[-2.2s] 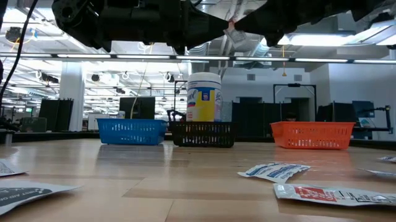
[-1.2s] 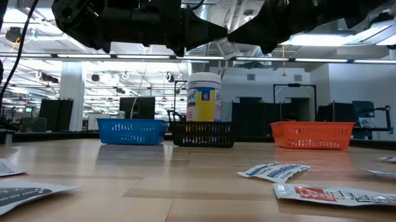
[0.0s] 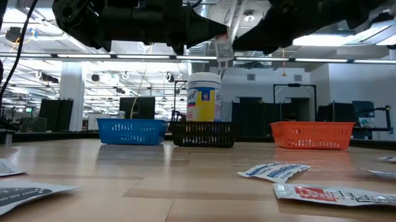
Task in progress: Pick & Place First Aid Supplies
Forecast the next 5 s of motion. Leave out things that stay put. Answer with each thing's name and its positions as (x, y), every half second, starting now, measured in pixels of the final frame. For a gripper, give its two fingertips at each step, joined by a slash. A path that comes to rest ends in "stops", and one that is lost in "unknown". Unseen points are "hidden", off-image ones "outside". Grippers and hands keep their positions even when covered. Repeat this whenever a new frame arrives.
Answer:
small red and white packet: (223, 47) (223, 45) (224, 43) (228, 51) (234, 64) (258, 64) (310, 85) (310, 94) (306, 96) (306, 98) (306, 102)
robot's right gripper: (234, 45)/(233, 47) (225, 34)/(224, 39) (223, 38)/(222, 39) (225, 47)/(225, 47) (232, 67)/(232, 67) (258, 62)/(258, 62) (311, 83)/(311, 83) (310, 95)/(312, 94) (304, 95)/(308, 93) (306, 100)/(309, 100) (305, 101)/(307, 100)

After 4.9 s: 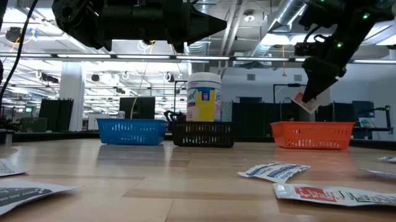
small red and white packet: (306, 102) (306, 104) (301, 106) (297, 108) hidden hidden hidden hidden hidden hidden hidden
long wrapped adhesive bandage: (391, 159) (391, 159) (391, 159) (391, 159) (391, 159) (391, 159) (391, 159) (391, 159) (385, 156) (349, 143) (284, 96)
robot's left gripper: (226, 25)/(226, 25) (226, 25)/(226, 25) (226, 25)/(226, 25) (238, 52)/(238, 51) (238, 50)/(238, 50) (238, 50)/(238, 49) (238, 50)/(238, 50) (238, 50)/(238, 49) (238, 50)/(238, 50) (238, 50)/(238, 49) (242, 46)/(242, 43)
robot's right gripper: (304, 101)/(308, 99) (304, 102)/(305, 101) (294, 103)/(294, 102) (300, 112)/(301, 111) (297, 120)/(297, 118) (294, 86)/(291, 86) (390, 115)/(374, 118) outside/(395, 155) outside/(394, 160) (379, 147)/(379, 147) (287, 82)/(287, 82)

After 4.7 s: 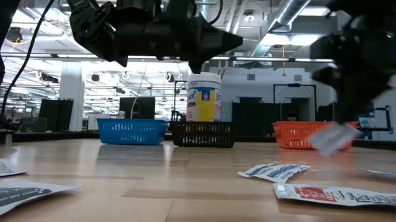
long wrapped adhesive bandage: (334, 138) (251, 68) (233, 95) (229, 86) (223, 81) (223, 81) (224, 82) (224, 83) (222, 85) stops
robot's left gripper: (242, 42)/(242, 41) (240, 51)/(242, 45) (239, 58)/(241, 51) (233, 79)/(236, 75) (233, 79)/(235, 77) (234, 79)/(234, 79) (235, 78)/(235, 78) (233, 80)/(233, 80) (231, 84)/(231, 84) stops
robot's right gripper: (339, 124)/(339, 124) (265, 62)/(265, 62) (246, 83)/(246, 83) (242, 74)/(242, 74) (239, 70)/(239, 70) (240, 70)/(240, 70) (238, 77)/(236, 74) (235, 77)/(234, 75) (242, 67)/(242, 66) (244, 82)/(243, 79) (239, 85)/(238, 82)

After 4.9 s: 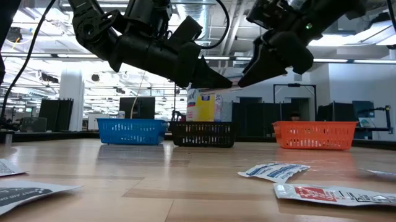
long wrapped adhesive bandage: (221, 86) (221, 85) (222, 85) (222, 85) (222, 87) (224, 88) (225, 90) (241, 83) (260, 75) (257, 75) (250, 72)
robot's right gripper: (239, 85)/(238, 82) (236, 75)/(236, 74) (251, 57)/(251, 57) (241, 89)/(240, 84) (235, 82)/(234, 77) (233, 81)/(233, 81) (236, 84)/(236, 84) (253, 68)/(253, 68) (270, 69)/(270, 69) (269, 69)/(269, 69) (263, 67)/(263, 67)

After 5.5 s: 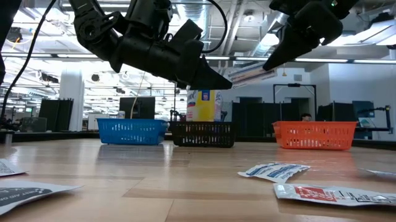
long wrapped adhesive bandage: (252, 75) (244, 65) (243, 71) (238, 92) (236, 84) (236, 83) (236, 90) (213, 104) (166, 84) hidden hidden
robot's left gripper: (229, 86)/(231, 86) (230, 84)/(232, 83) (230, 84)/(232, 83) (230, 83)/(232, 82) (230, 83)/(232, 83) (231, 83)/(231, 83) (229, 88)/(229, 88) (210, 101)/(210, 101) (162, 73)/(162, 73) (134, 100)/(136, 101) (147, 98)/(150, 99)
robot's right gripper: (264, 69)/(264, 69) (257, 61)/(257, 61) (257, 61)/(257, 61) (248, 87)/(248, 87) (248, 74)/(248, 74) (248, 76)/(248, 76) (260, 88)/(260, 87) (267, 94)/(265, 91) (269, 95)/(266, 93) (268, 94)/(265, 93) (266, 93)/(263, 91)

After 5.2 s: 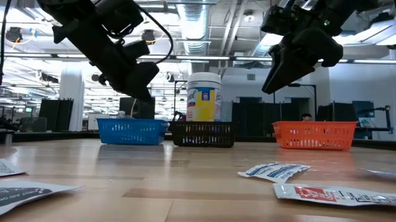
blue and white packet: (275, 171) (275, 171) (275, 171) (275, 171) (274, 171) (272, 170) (255, 165) (241, 156) (243, 152) stops
robot's left gripper: (148, 100)/(151, 101) (133, 121)/(136, 122) (143, 113)/(147, 113) (177, 57)/(178, 53) (178, 57)/(179, 53) (178, 56)/(179, 53) (178, 57)/(178, 53) (178, 57)/(178, 53) (183, 58)/(183, 54) (189, 67)/(189, 63) (188, 68)/(189, 63)
robot's right gripper: (266, 92)/(263, 91) (264, 91)/(261, 90) (261, 89)/(259, 88) (270, 89)/(262, 92) (278, 143)/(264, 142) (283, 156)/(265, 153) (267, 179)/(257, 175) (242, 164)/(241, 164) (234, 102)/(234, 102) (251, 140)/(251, 139) (249, 132)/(251, 133)

